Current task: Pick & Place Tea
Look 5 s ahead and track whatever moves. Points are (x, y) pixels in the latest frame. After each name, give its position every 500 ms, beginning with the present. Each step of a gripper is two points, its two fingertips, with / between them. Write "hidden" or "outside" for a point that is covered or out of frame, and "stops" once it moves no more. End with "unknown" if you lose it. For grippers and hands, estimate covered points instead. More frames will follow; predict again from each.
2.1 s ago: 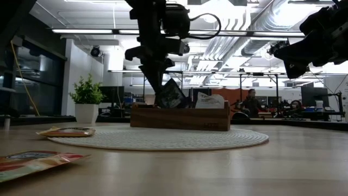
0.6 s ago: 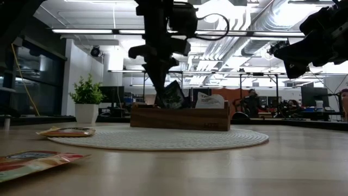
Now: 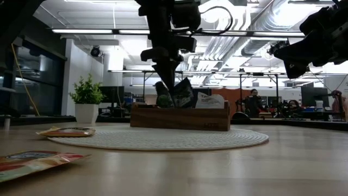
dark tea packet: (182, 94) (178, 95) (176, 96) (176, 100) (177, 102) (177, 102) (177, 102) (177, 102) (177, 105) (177, 107) (176, 109)
robot's left gripper: (171, 89)/(171, 89) (163, 90)/(163, 90) (165, 90)/(165, 90) (167, 93)/(166, 94) (167, 92)/(164, 94) (167, 80)/(165, 82) (178, 68)/(178, 67) (185, 85)/(185, 85) (183, 95)/(183, 95) (188, 101)/(188, 101) (183, 102)/(183, 102)

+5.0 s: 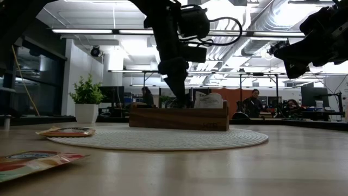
robot's left gripper: (183, 102)/(183, 102) (170, 82)/(170, 82) (129, 90)/(129, 90) (62, 105)/(62, 105) (60, 114)/(58, 110) (69, 127)/(66, 117) (62, 132)/(60, 122) (66, 124)/(65, 112) (64, 125)/(63, 114) (59, 133)/(58, 125) (55, 135)/(53, 124)

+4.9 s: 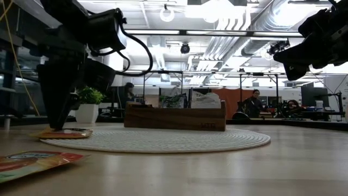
orange tea packet: (62, 133) (62, 133) (61, 134) (61, 134) (64, 134) (70, 130) (75, 120) (94, 101) (90, 114) (85, 128) (85, 128)
robot's left gripper: (57, 135)/(54, 125) (57, 130)/(55, 117) (58, 130)/(56, 119) (55, 138)/(53, 125) (59, 137)/(58, 132) (55, 136)/(55, 136) (68, 105)/(68, 105) (103, 69)/(103, 69) (104, 70)/(104, 70) (82, 110)/(81, 108) (83, 116)/(90, 113)

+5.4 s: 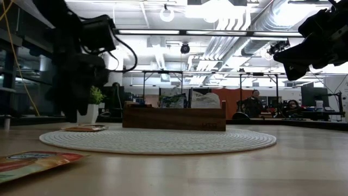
dark tea packet: (173, 108) (174, 108) (175, 108) (177, 108) (178, 108) (178, 108) (178, 108) (175, 108) (167, 108) (161, 108) (161, 108)
orange tea packet: (85, 128) (85, 128) (86, 128) (91, 128) (93, 128) (93, 128) (93, 128) (89, 128) (76, 127) (65, 126) (67, 127)
wooden tea box: (175, 118) (175, 118) (176, 118) (178, 118) (179, 118) (179, 118) (179, 118) (177, 118) (168, 118) (162, 118) (162, 118)
round white woven placemat: (158, 140) (158, 140) (160, 140) (166, 140) (167, 140) (167, 140) (167, 140) (161, 140) (141, 139) (125, 139) (125, 139)
white tea packet: (206, 107) (206, 107) (207, 107) (209, 107) (210, 107) (210, 107) (210, 107) (207, 107) (198, 107) (190, 107) (190, 107)
robot's left gripper: (76, 122)/(85, 115) (79, 128)/(89, 120) (81, 127)/(91, 120) (85, 126)/(96, 117) (85, 126)/(96, 117) (86, 123)/(97, 113) (93, 118)/(102, 110) (91, 129)/(98, 123) (70, 129)/(78, 126) (62, 116)/(69, 117) (59, 125)/(67, 125)

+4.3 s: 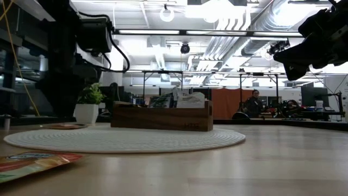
orange tea packet: (64, 126) (66, 126) (68, 127) (70, 127) (68, 125) (75, 119) (95, 106) (114, 93) (132, 88) (139, 98) (133, 106)
robot's left gripper: (63, 118)/(71, 117) (57, 119)/(64, 120) (62, 129)/(70, 127) (62, 129)/(70, 127) (55, 136)/(58, 136) (57, 136)/(57, 136) (60, 116)/(60, 116) (98, 86)/(98, 86) (136, 84)/(136, 84) (141, 93)/(141, 93) (140, 102)/(140, 102)

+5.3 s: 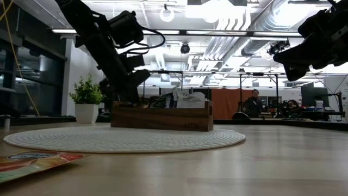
round white woven placemat: (125, 139) (125, 139) (121, 138) (117, 137) stops
white tea packet: (190, 107) (191, 107) (188, 107) (184, 107) stops
robot's left gripper: (140, 104)/(140, 104) (137, 106)/(137, 106) (135, 106)/(139, 107) (132, 104)/(136, 105) (133, 99)/(137, 100) (135, 75)/(139, 75) (101, 67)/(100, 62) (43, 59)/(34, 49) (33, 66)/(8, 48) (75, 30)/(52, 13) (14, 60)/outside

